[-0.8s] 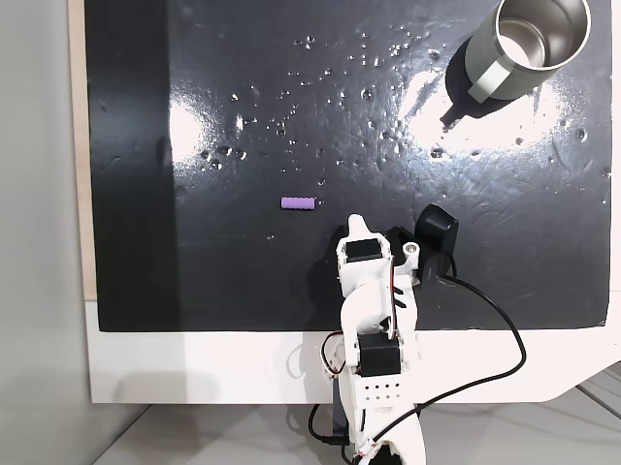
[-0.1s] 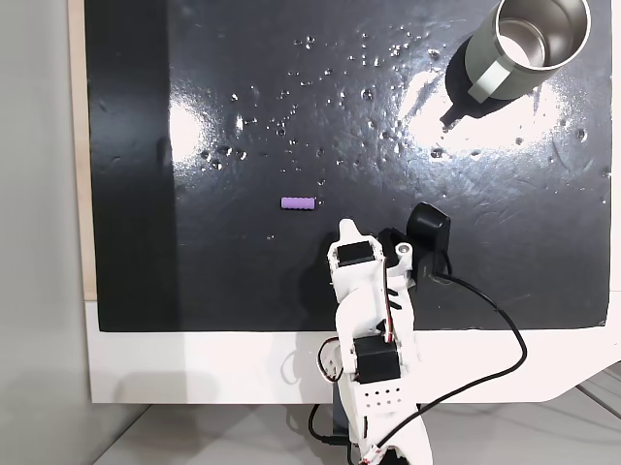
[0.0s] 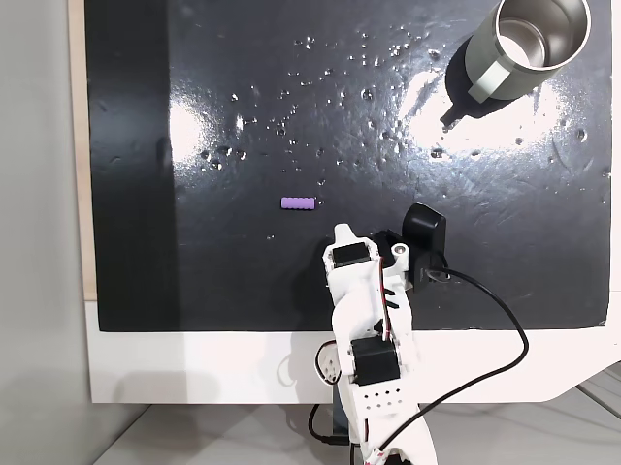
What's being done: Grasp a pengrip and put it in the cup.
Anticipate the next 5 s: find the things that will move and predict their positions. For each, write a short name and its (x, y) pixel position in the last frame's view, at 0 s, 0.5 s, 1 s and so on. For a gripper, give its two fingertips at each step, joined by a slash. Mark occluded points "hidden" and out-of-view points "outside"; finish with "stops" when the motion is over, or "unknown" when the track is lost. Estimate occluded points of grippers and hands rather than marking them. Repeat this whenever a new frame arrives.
purple pen grip: (298, 203) (298, 203) hidden hidden hidden hidden hidden hidden (526, 121) hidden hidden
gripper: (348, 228)/(348, 228) (317, 227)/(316, 209) (301, 237)/(300, 202) (306, 218)/(309, 184) (309, 217)/(312, 189) (308, 216)/(310, 194) (311, 215)/(311, 213) (380, 177)/(380, 175) (519, 130)/(518, 129) (590, 66)/(590, 64) outside

